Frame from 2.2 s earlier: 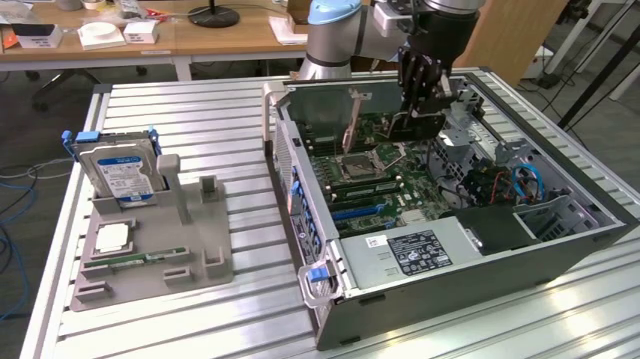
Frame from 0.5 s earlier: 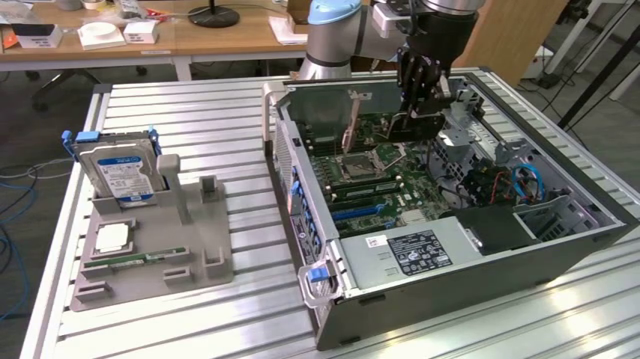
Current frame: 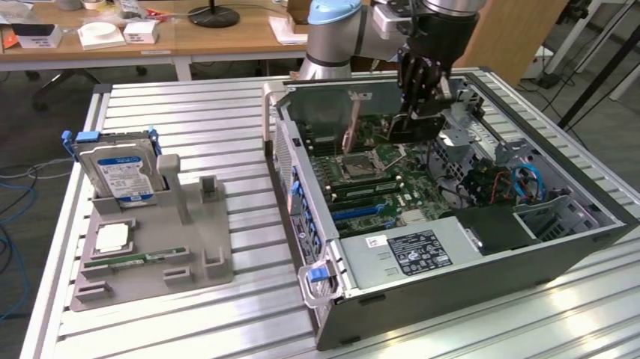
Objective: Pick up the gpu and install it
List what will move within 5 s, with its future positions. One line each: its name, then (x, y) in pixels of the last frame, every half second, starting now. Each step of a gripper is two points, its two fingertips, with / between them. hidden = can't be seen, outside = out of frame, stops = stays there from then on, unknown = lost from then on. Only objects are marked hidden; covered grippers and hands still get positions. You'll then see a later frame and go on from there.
graphics card with black heatsink: (398, 128) (399, 131) (398, 135) (396, 140) (394, 145) (392, 150) (390, 155) (387, 161) (384, 167) (381, 172) (378, 177)
robot gripper: (414, 122)/(412, 118) (415, 125)/(413, 121) (415, 130)/(413, 126) (413, 135)/(411, 131) (411, 140)/(409, 136) (409, 145)/(407, 141) (406, 151)/(404, 147) (403, 158)/(401, 154) (400, 164)/(398, 160) (396, 170)/(394, 166) (392, 176)/(390, 172)

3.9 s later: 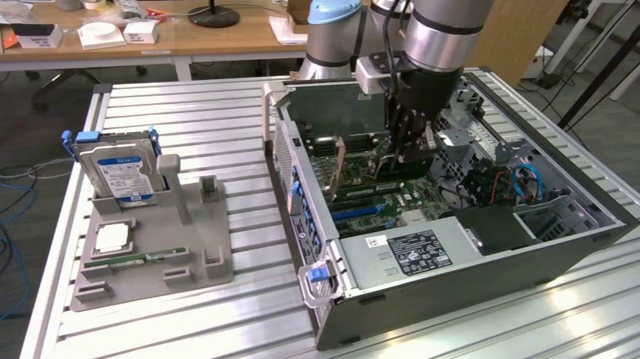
graphics card with black heatsink: (385, 166) (382, 171) (378, 176) (375, 181) (371, 186) (369, 190) (367, 192) (365, 195) stops
robot gripper: (401, 163)/(399, 159) (397, 168)/(395, 164) (392, 174)/(390, 170) (388, 180)/(386, 176) (384, 186)/(382, 182) (380, 190)/(378, 186) (378, 193)/(376, 189) (375, 195)/(373, 191) (372, 197)/(370, 193) stops

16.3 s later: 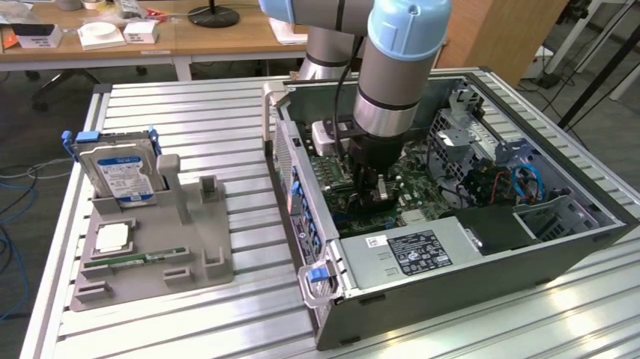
robot gripper: (363, 207)/(361, 203) (364, 210)/(360, 201) (366, 214)/(358, 194) (367, 213)/(359, 190) (368, 209)/(359, 186) (370, 204)/(361, 181) (371, 201)/(362, 178) (371, 199)/(362, 177) (371, 198)/(362, 176) (368, 194)/(363, 182) (366, 192)/(364, 187)

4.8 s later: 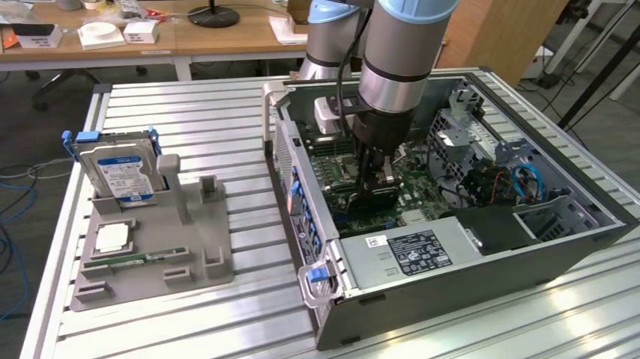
robot gripper: (366, 192)/(364, 186) (366, 192)/(364, 188) (366, 191)/(364, 188) (366, 191)/(364, 188) (367, 191)/(365, 188) (377, 191)/(375, 188) (379, 192)/(377, 189) (379, 194)/(377, 191) (379, 190)/(377, 187) (378, 187)/(376, 184) (377, 185)/(375, 182)

